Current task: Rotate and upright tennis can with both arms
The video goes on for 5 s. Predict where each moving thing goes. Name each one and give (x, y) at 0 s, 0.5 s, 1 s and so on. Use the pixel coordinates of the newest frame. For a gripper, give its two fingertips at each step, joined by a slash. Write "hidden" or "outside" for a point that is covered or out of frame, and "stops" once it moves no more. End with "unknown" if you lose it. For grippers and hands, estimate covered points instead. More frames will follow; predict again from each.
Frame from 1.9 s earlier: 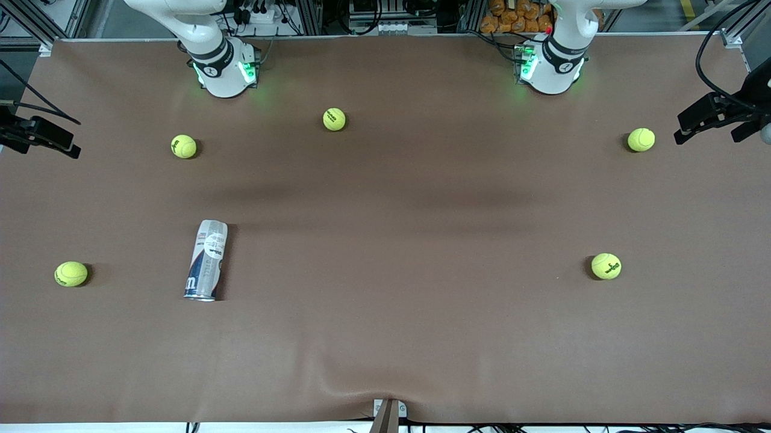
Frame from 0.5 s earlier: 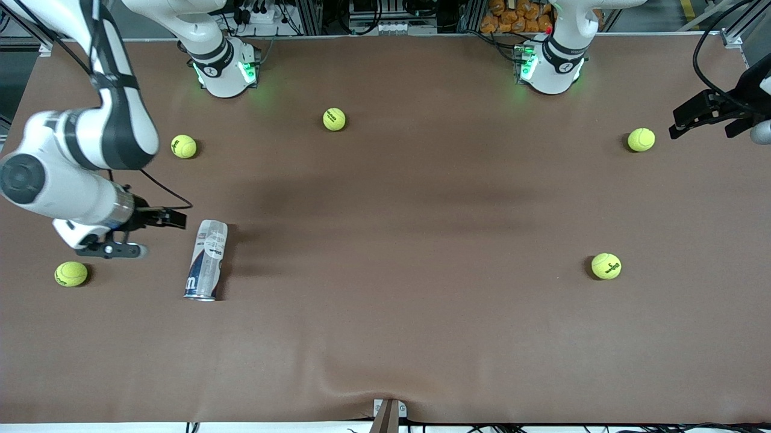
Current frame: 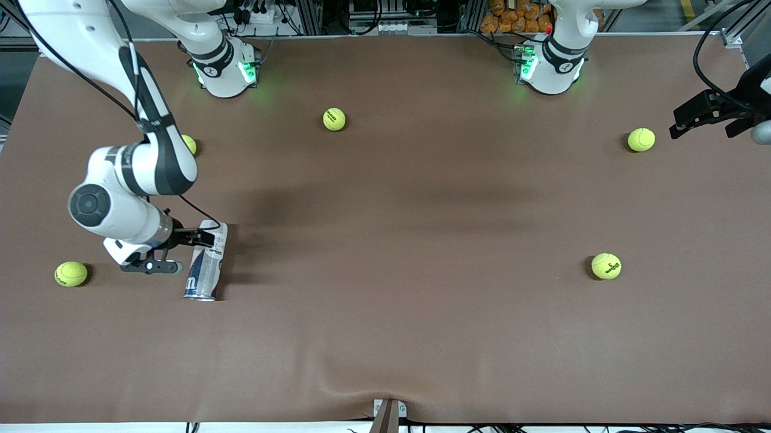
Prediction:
white and blue tennis can: (206, 260) (206, 260) (204, 261) (245, 253) (321, 237) (390, 222) (404, 216) (411, 211) stops
robot's left gripper: (674, 135)/(725, 133) (673, 134)/(725, 132) (673, 134)/(724, 132) (672, 134)/(724, 133) (671, 135)/(722, 133) (668, 136)/(719, 135) (662, 134)/(712, 133) (654, 135)/(702, 135) (625, 136)/(664, 143) (589, 148)/(621, 157) (544, 175)/(569, 187)
robot's right gripper: (174, 243)/(208, 244) (189, 250)/(220, 251) (193, 251)/(220, 251) (208, 257)/(232, 255) (290, 246)/(315, 233) (378, 229)/(387, 209) (398, 220)/(400, 198) (413, 210)/(414, 188) (360, 191)/(378, 165) (147, 204)/(199, 187) (29, 174)/(84, 170)

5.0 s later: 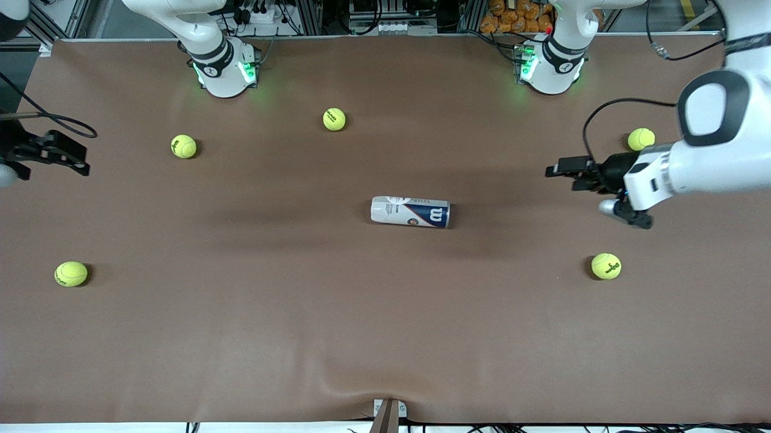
white and blue tennis can: (411, 213) (411, 213) (411, 213) (411, 213) (410, 213) (408, 213) (403, 211) (401, 199) (401, 189) (404, 177) (402, 180)
robot's left gripper: (546, 174)/(571, 186) (505, 189)/(525, 202) (476, 194)/(488, 208) (457, 196)/(466, 210) (446, 200)/(453, 213) (434, 204)/(437, 209) (427, 206)/(427, 207) (417, 193)/(418, 193) (412, 181)/(413, 181) (396, 157)/(397, 157) (390, 167)/(392, 166)
robot's right gripper: (31, 175)/(86, 171) (40, 160)/(93, 161) (55, 155)/(104, 154) stops

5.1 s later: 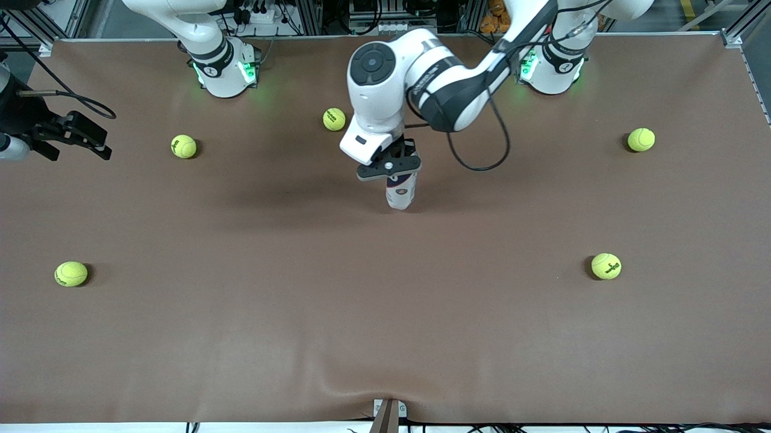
robot's left gripper: (386, 166)/(388, 166) (383, 172)/(385, 172) (382, 177)/(384, 177) (379, 180)/(388, 177) (369, 183)/(396, 177) (372, 175)/(409, 166) (411, 187)/(453, 178) (462, 209)/(506, 201) (528, 213)/(576, 210) (588, 186)/(640, 187) (651, 157)/(701, 160)

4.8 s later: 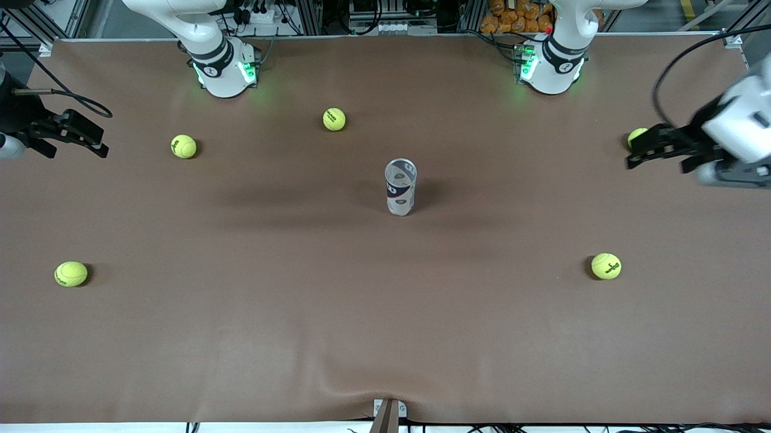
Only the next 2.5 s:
robot's left gripper: (628, 165)/(678, 169) (658, 139)/(708, 142) (679, 120)/(734, 121) (673, 128)/(727, 128) (669, 133)/(722, 133) (684, 134)/(736, 132)

